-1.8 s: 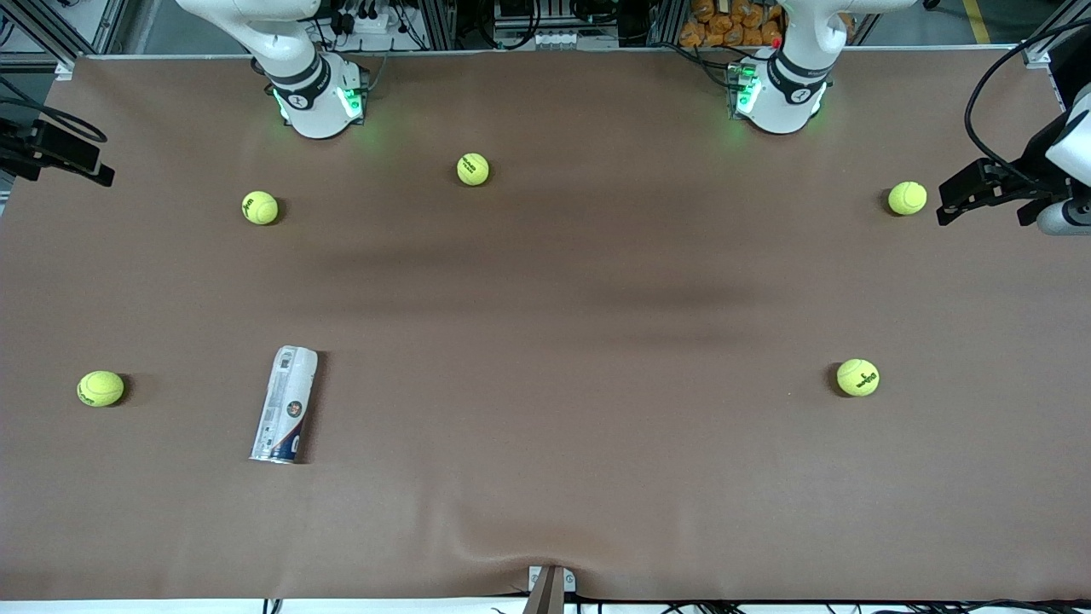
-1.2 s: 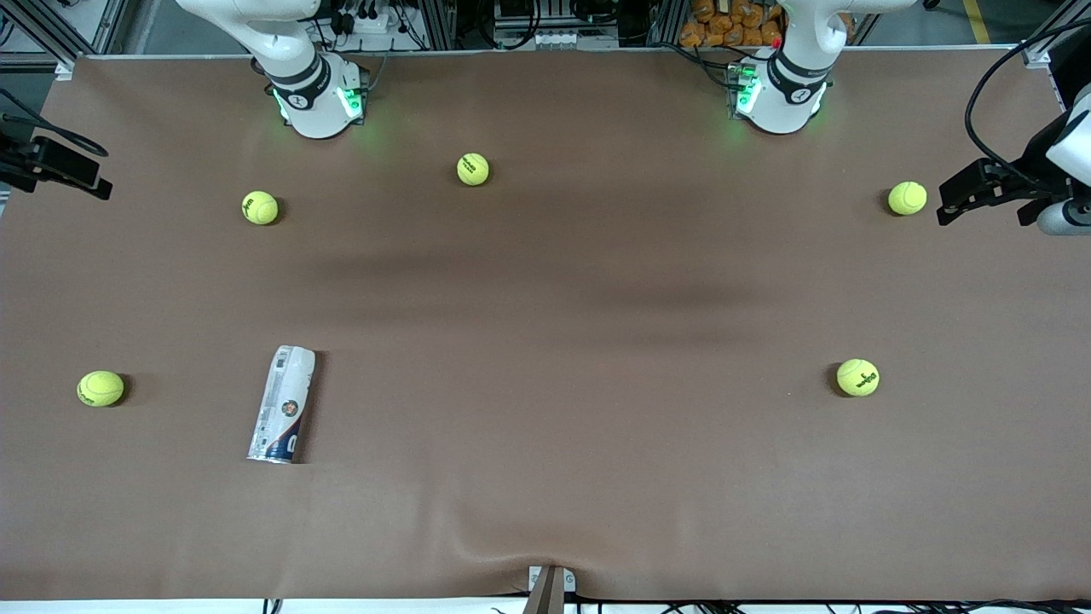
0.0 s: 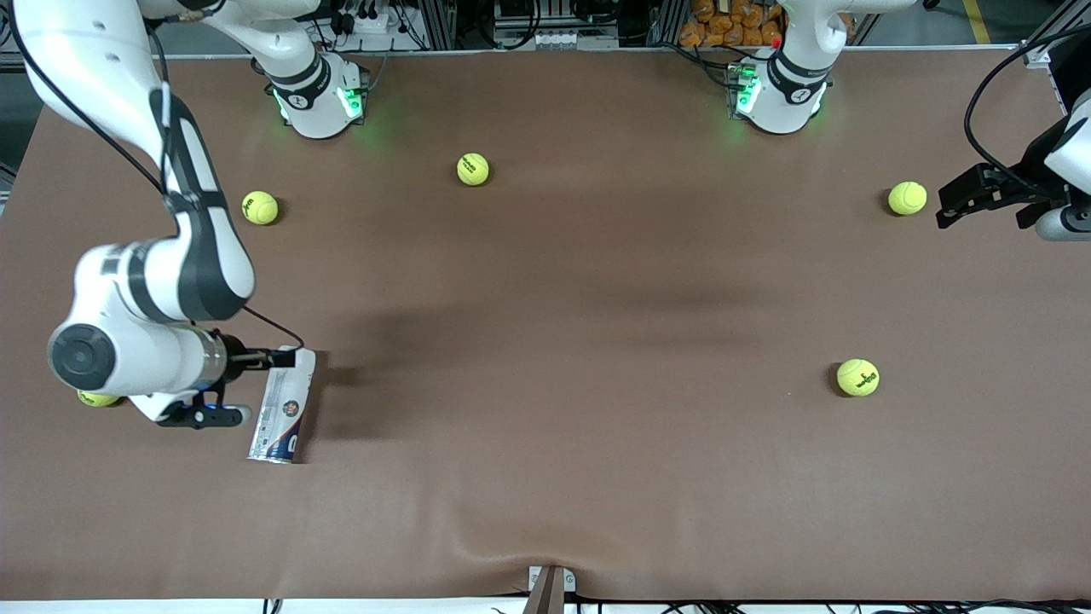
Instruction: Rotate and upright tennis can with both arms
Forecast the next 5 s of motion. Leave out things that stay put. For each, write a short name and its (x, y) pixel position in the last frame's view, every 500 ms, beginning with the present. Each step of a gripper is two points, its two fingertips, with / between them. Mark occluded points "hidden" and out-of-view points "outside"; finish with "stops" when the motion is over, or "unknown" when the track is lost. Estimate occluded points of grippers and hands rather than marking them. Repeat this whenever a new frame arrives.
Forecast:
white and blue tennis ball can: (283, 404) (286, 406) (294, 411) (295, 411) (296, 413) (398, 392) (484, 368) (519, 350) stops
robot's left gripper: (942, 223)/(1015, 222) (939, 223)/(1012, 222) (943, 223)/(1016, 222) (944, 223)/(1017, 222) (944, 223)/(1016, 222) (943, 224)/(1015, 223) (943, 224)/(1015, 223) (943, 225)/(1015, 223) (940, 225)/(1011, 224) (938, 225)/(1009, 224) (910, 234)/(974, 236)
robot's right gripper: (239, 361)/(289, 361) (270, 378)/(316, 378) (275, 392)/(320, 390) (273, 398)/(318, 393) (285, 399)/(314, 395) (367, 391)/(388, 378) (464, 371)/(478, 351) (498, 368)/(506, 344) (507, 368)/(517, 331) (511, 346)/(523, 308) (429, 332)/(459, 292)

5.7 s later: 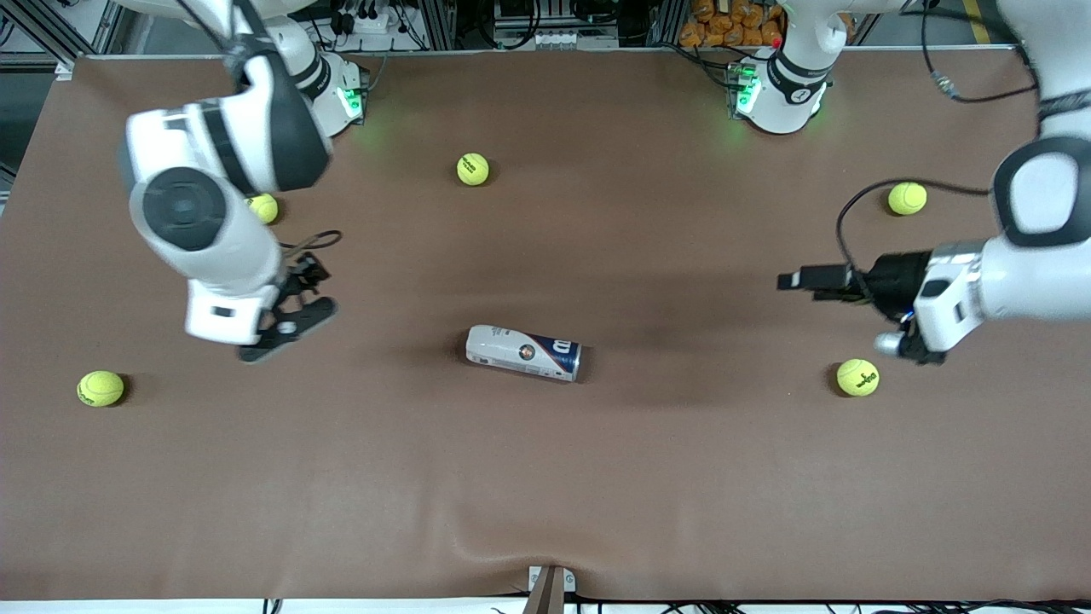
white and blue tennis ball can: (523, 353) (523, 353) (523, 353) (523, 353) (523, 353) (523, 353) (523, 354) (523, 357) (526, 358) (536, 355) (552, 348)
robot's left gripper: (778, 285)/(812, 294) (714, 320)/(736, 333) (658, 336)/(675, 352) (597, 340)/(613, 355) (579, 343)/(594, 357) (569, 349)/(582, 361) (562, 351)/(569, 357) (565, 358)/(565, 359) (558, 359)/(559, 359) (557, 354)/(559, 354) (557, 345)/(560, 345)
robot's right gripper: (254, 322)/(309, 290) (189, 293)/(252, 275) (163, 284)/(222, 274) (151, 284)/(210, 284) (112, 264)/(173, 267) (66, 227)/(135, 230) (51, 206)/(122, 210) stops

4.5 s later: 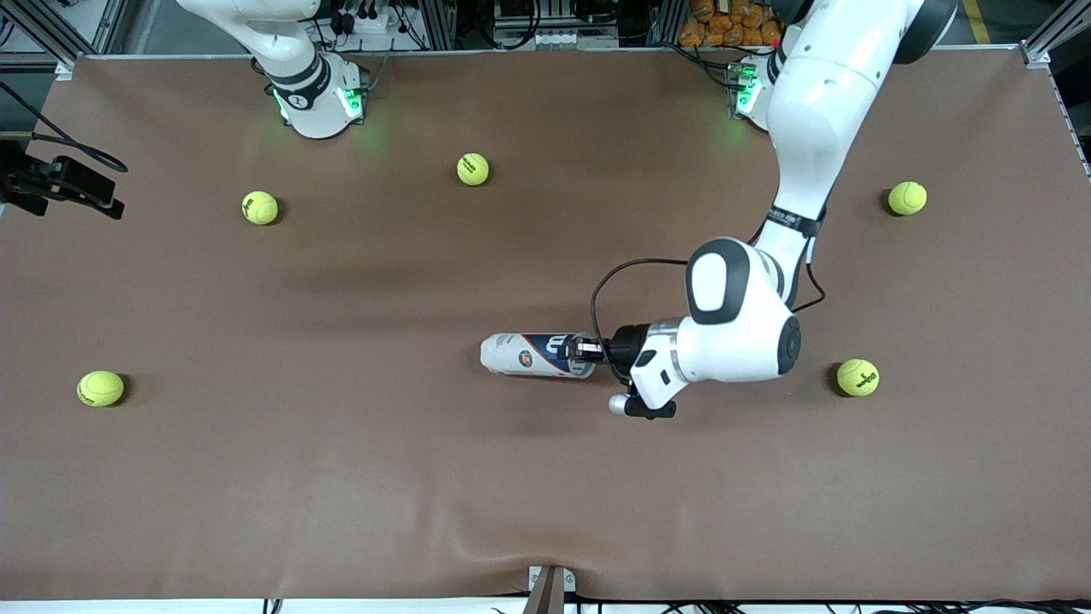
white and blue tennis ball can: (537, 355) (552, 346) (557, 314) (566, 290) (562, 283) (557, 284) stops
robot's left gripper: (558, 354)/(560, 354) (556, 344)/(559, 344) (549, 307)/(552, 306) (552, 282)/(555, 281) (540, 272)/(543, 271) (532, 273)/(535, 273) (529, 275)/(536, 274) (512, 280)/(551, 271) (517, 289)/(572, 275) (591, 321)/(648, 303) (670, 347)/(727, 323)
robot's right gripper: (48, 209)/(118, 212) (47, 208)/(117, 214) (47, 210)/(117, 216) (47, 216)/(118, 222) (51, 221)/(121, 226) (59, 222)/(130, 226) (65, 225)/(135, 229) (47, 215)/(119, 219) (44, 210)/(117, 215) (45, 211)/(117, 215) (33, 213)/(104, 220)

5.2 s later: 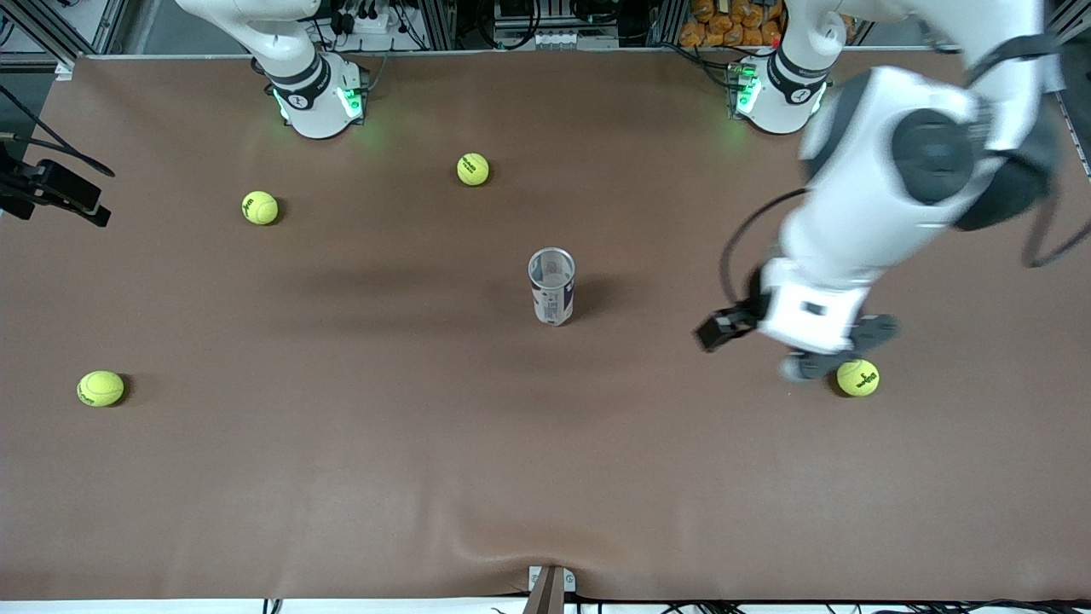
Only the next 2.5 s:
robot's left gripper: (710, 345)/(765, 320) (824, 288)/(890, 270) (891, 253)/(960, 239) (915, 240)/(981, 231) (944, 253)/(1012, 244) (940, 262)/(1008, 253)
robot's right gripper: (33, 213)/(104, 220) (55, 216)/(127, 219) stops

